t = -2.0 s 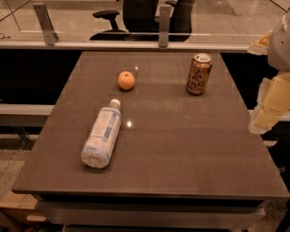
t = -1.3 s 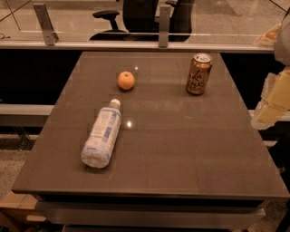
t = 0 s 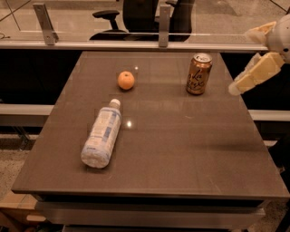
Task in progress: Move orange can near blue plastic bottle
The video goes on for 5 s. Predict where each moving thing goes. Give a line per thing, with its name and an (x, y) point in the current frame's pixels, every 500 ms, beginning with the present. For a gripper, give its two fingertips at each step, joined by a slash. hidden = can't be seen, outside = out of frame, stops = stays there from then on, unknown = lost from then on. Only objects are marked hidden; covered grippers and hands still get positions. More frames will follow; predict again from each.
orange soda can: (199, 74) (199, 74) (199, 74) (199, 74) (199, 74) (199, 74) (199, 74) (197, 75) (195, 76) (194, 76) (191, 75)
robot gripper: (232, 90)/(246, 34) (225, 86)/(243, 40) (220, 85)/(241, 47) (214, 86)/(236, 51) (206, 88)/(225, 51) (197, 88)/(213, 49) (189, 83)/(203, 49) (187, 75)/(195, 56) (186, 74)/(193, 56) (185, 73)/(192, 56) (181, 74)/(189, 56)

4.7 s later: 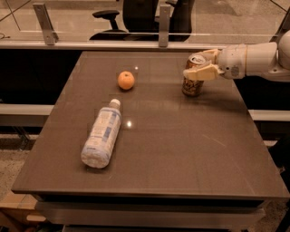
orange soda can: (194, 76) (190, 75) (185, 81) (180, 91) (175, 100) (169, 108) (162, 115) (155, 117) (150, 117) stops
robot gripper: (185, 73)/(192, 56) (180, 74)/(187, 56) (174, 80)/(183, 61) (168, 90)/(178, 69) (162, 99)/(174, 78) (155, 106)/(167, 85) (147, 113)/(161, 91) (140, 115)/(153, 92) (135, 116)/(148, 93) (133, 117)/(145, 93) (134, 117)/(145, 93)

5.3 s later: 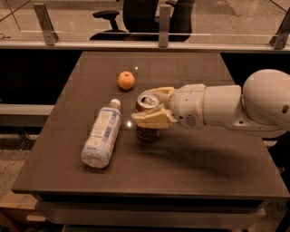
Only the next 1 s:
robot gripper: (133, 117)/(145, 93) (132, 122)/(148, 90) (130, 139)/(158, 82)

